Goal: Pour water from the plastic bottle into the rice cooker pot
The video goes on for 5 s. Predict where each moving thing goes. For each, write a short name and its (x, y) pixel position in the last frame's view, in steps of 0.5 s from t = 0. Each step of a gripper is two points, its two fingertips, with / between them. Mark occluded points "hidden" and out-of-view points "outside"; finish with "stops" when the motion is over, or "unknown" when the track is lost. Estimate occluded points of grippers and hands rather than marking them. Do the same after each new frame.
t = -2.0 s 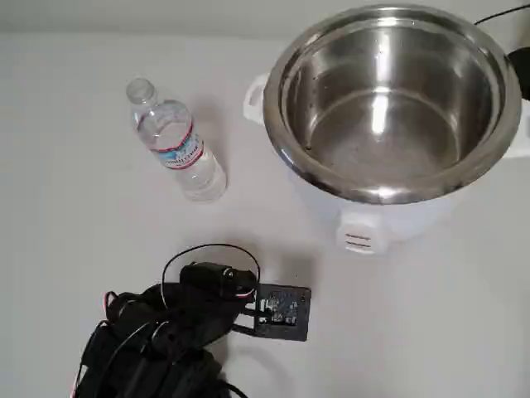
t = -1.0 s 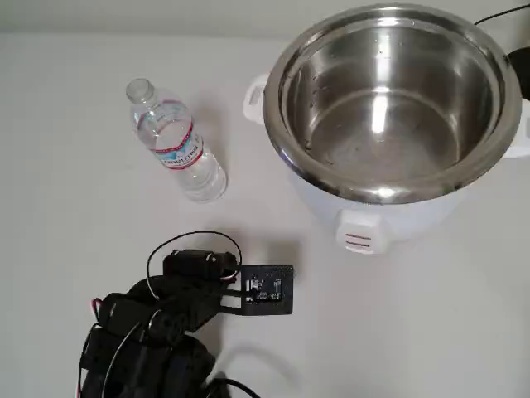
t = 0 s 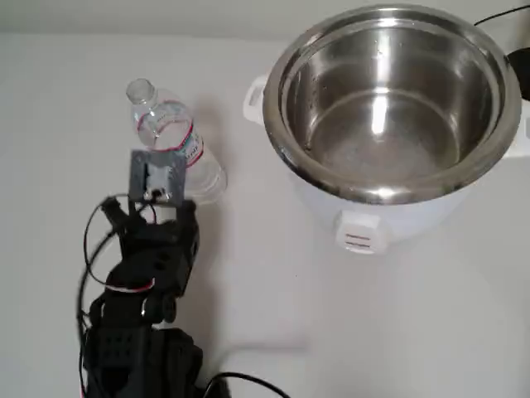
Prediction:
clear plastic water bottle: (177, 143) (179, 140) (180, 127) (179, 100) (185, 71) (215, 38) (244, 12) (271, 12) (285, 14) (301, 16) (306, 21)
black robot gripper: (108, 202)/(188, 203) (138, 174)/(216, 168) (156, 149)/(229, 140) (157, 130)/(218, 122) (160, 103)/(209, 100) (173, 47)/(208, 64) (187, 1)/(206, 33) (200, 0)/(202, 24) (217, 0)/(204, 20) (232, 0)/(215, 18) (242, 0)/(223, 19)

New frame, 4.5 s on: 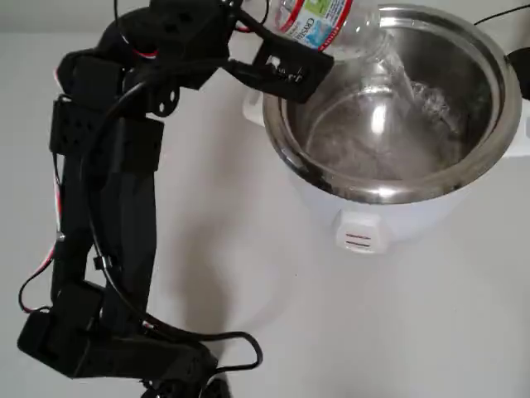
clear plastic water bottle: (301, 16) (306, 21) (311, 26) (314, 30) (322, 25) (276, 14) (143, 10) (133, 65) (163, 102) (178, 97) (202, 91)
black robot gripper: (232, 0)/(215, 18) (242, 0)/(223, 19) (253, 0)/(230, 20) (260, 0)/(235, 21) (255, 0)/(236, 23) (201, 8)/(211, 25) (96, 27)/(154, 28) (100, 108)/(160, 103) (135, 150)/(184, 145) (146, 141)/(197, 134) (158, 134)/(212, 126)

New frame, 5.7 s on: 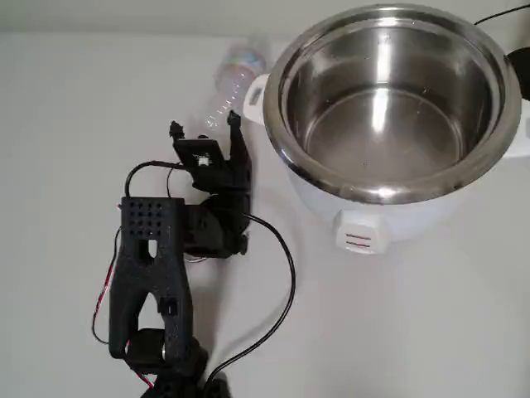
clear plastic water bottle: (235, 82) (234, 69) (233, 62) stops
black robot gripper: (175, 124)/(234, 114) (172, 120)/(234, 113) (177, 119)/(234, 125) (194, 124)/(236, 157) (210, 146)/(239, 190) (224, 194)/(243, 223) (239, 243)/(247, 256) (245, 262)/(249, 269) stops

